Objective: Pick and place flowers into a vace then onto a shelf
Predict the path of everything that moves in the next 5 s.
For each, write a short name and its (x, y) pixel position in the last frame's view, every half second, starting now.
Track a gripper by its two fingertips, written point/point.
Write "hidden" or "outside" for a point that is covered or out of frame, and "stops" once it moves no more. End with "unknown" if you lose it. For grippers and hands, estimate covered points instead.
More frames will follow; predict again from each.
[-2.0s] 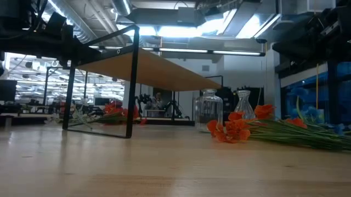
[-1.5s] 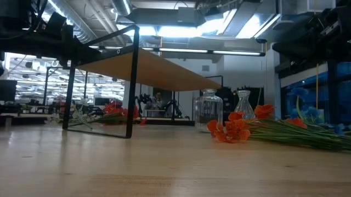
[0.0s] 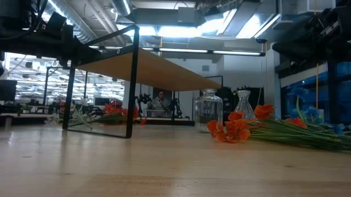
robot's left gripper: (101, 53)/(101, 53) (101, 53)/(101, 53) (101, 53)/(101, 53) (101, 53)/(101, 53) (100, 53)/(100, 53) (100, 53)/(100, 53) (101, 47)/(101, 47) (100, 35)/(100, 34) (100, 28)/(100, 28) stops
robot's right gripper: (270, 47)/(270, 48) (270, 47)/(270, 47) (270, 47)/(269, 48) (270, 47)/(269, 47) (270, 47)/(269, 48) (270, 48)/(269, 49) (270, 49)/(269, 49) (267, 51)/(267, 51) (266, 44)/(266, 44) (272, 50)/(272, 50) (293, 54)/(293, 54)

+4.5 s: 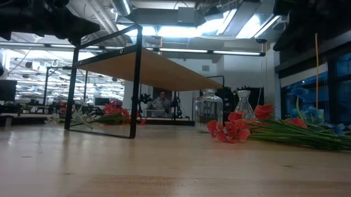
robot's right gripper: (272, 50)/(272, 50) (293, 54)/(293, 54) (298, 55)/(298, 55) (320, 65)/(320, 65) (317, 63)/(316, 65) (310, 63)/(310, 65) (309, 61)/(305, 67) (308, 87)/(305, 91) (311, 122)/(308, 120) (313, 144)/(311, 138) (318, 150)/(316, 145)

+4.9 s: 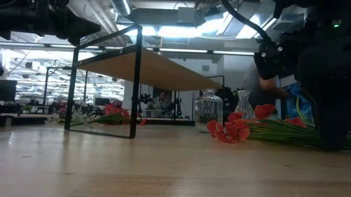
orange-red flower bunch: (275, 130) (269, 127) (261, 108) (253, 50) (235, 36) (229, 26) (234, 24) (237, 26) (238, 30) (237, 36) (231, 51)
robot's right gripper: (316, 150)/(314, 144) (322, 149)/(322, 148) (317, 120)/(317, 120) (290, 61)/(290, 61) (250, 49)/(250, 49) (229, 31)/(229, 31) (232, 29)/(232, 29) (235, 31)/(235, 32) (234, 38)/(234, 39) (235, 46)/(236, 47) (231, 62)/(231, 63)

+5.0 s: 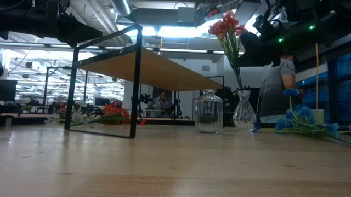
orange-red flower bunch: (231, 51) (231, 55) (231, 59) (233, 61) (231, 59) (230, 59) (232, 58) stops
robot's right gripper: (231, 62)/(231, 63) (231, 70)/(231, 70) (230, 73)/(231, 74) (228, 73)/(233, 74) (224, 70)/(230, 70) (229, 67)/(236, 67) (230, 59)/(237, 61) (238, 42)/(245, 47) (265, 58)/(265, 58) (294, 57)/(294, 57) (299, 65)/(300, 65)

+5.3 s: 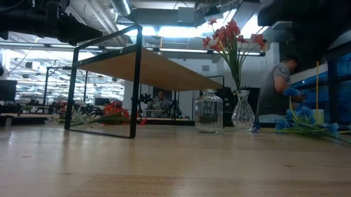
blue flower bunch: (304, 122) (304, 122) (304, 122) (304, 122) (304, 124) (304, 125) (305, 125) (302, 120) (295, 95) (287, 55) (273, 18)
robot's right gripper: (302, 70)/(304, 70) (296, 77)/(317, 76) (298, 102)/(325, 100) (296, 125)/(323, 125) (297, 132)/(323, 132) (297, 135)/(321, 136) (304, 136)/(313, 136) (307, 133)/(308, 133) (299, 106)/(300, 106) (288, 63)/(288, 64) (264, 21)/(264, 22)

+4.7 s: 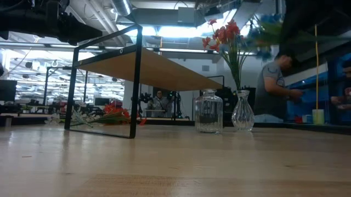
blue flower bunch: (280, 37) (269, 4) (258, 4) (251, 11) (253, 2) hidden hidden hidden (259, 7) (253, 14) (247, 24)
robot's right gripper: (278, 48)/(279, 48) (253, 7)/(254, 7) (248, 8)/(249, 8) (244, 21)/(244, 21) outside outside outside outside (256, 3)/(256, 3) (243, 17)/(243, 17) (238, 29)/(238, 29)

